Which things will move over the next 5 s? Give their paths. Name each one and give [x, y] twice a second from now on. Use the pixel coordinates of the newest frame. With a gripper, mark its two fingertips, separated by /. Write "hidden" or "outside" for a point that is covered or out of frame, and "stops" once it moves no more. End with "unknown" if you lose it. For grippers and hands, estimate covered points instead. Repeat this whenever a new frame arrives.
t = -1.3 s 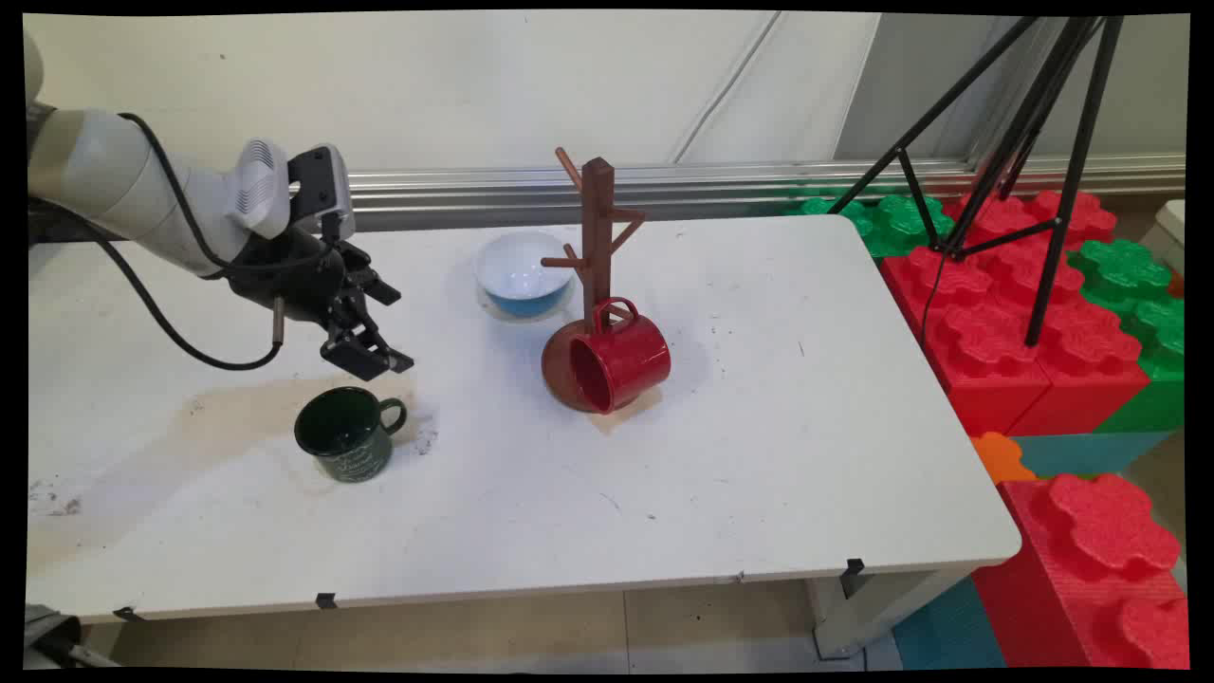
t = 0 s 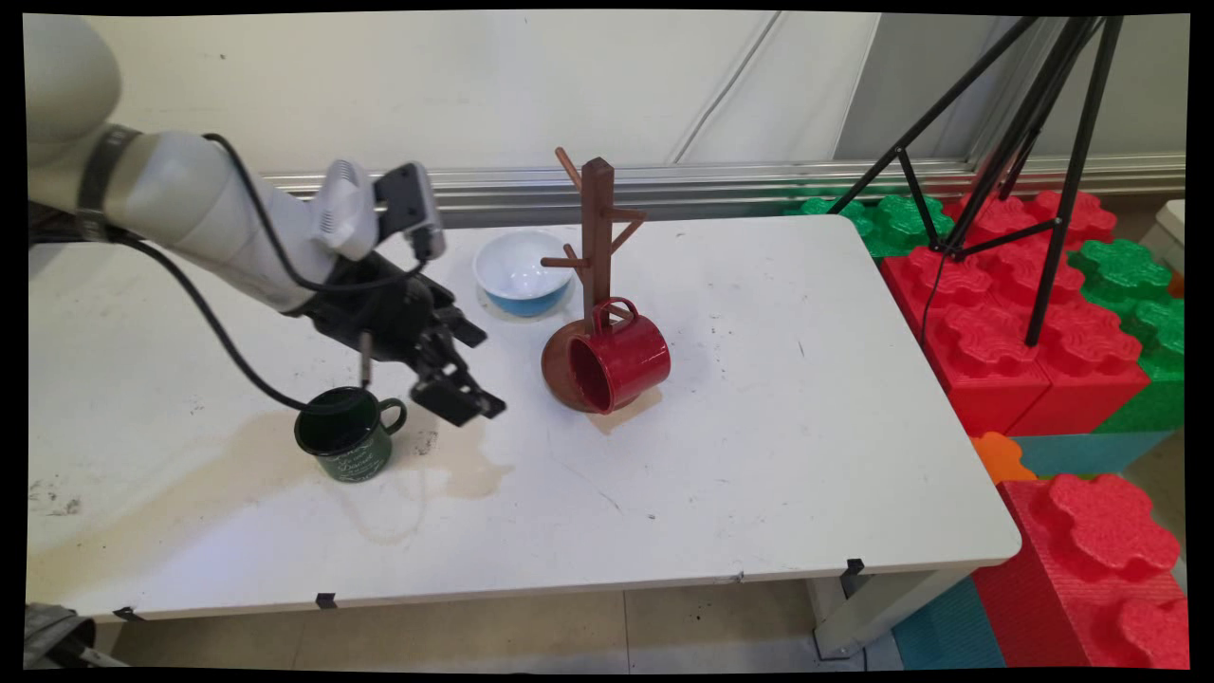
robot gripper: [501, 408]/[482, 338] [547, 416]/[524, 348] [593, 424]/[567, 358] [629, 428]/[599, 365] [644, 426]/[610, 366] [659, 424]/[621, 367] [671, 423]/[630, 370] [655, 408]/[627, 372] [638, 393]/[625, 375] stops

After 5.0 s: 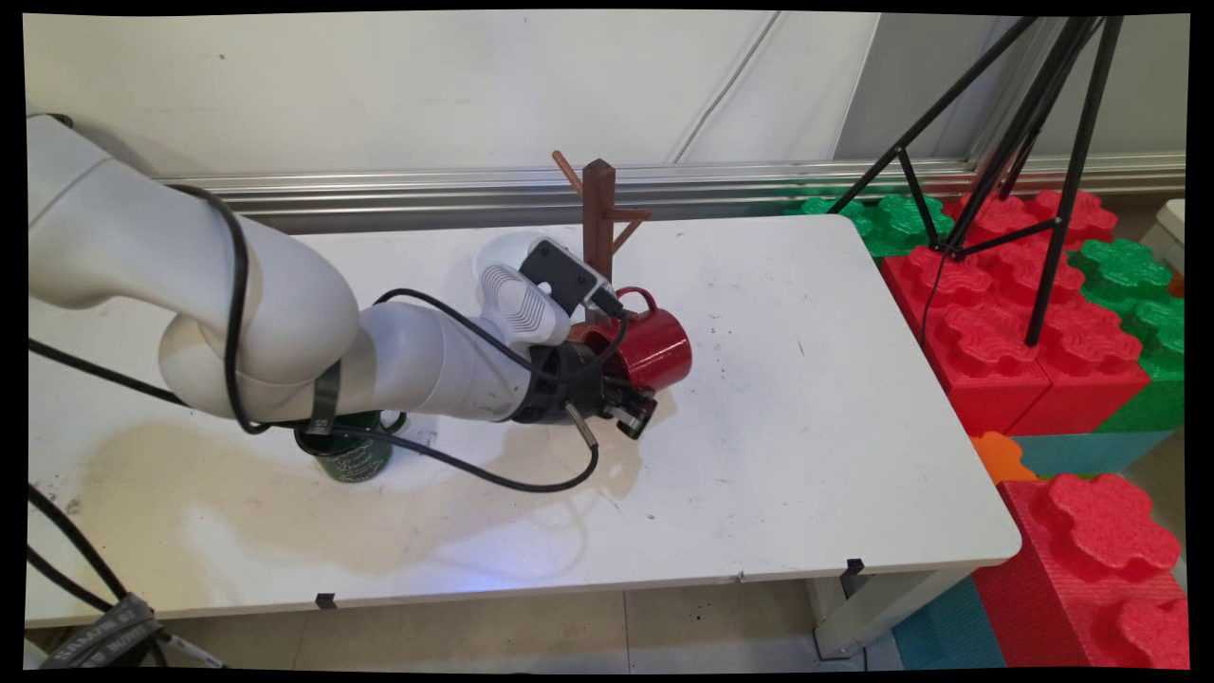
red mug: [641, 351] [652, 378] [662, 404] [609, 402] [555, 388] [501, 365] [472, 355] [467, 362] [472, 351] [451, 370] [449, 376]
robot gripper: [641, 387]/[634, 376] [647, 419]/[639, 406] [653, 452]/[645, 436] [596, 448]/[589, 433] [537, 432]/[532, 417] [480, 405]/[476, 390] [451, 389]/[451, 374] [446, 391]/[448, 377] [453, 379]/[455, 366] [433, 399]/[434, 385] [433, 403]/[434, 389]

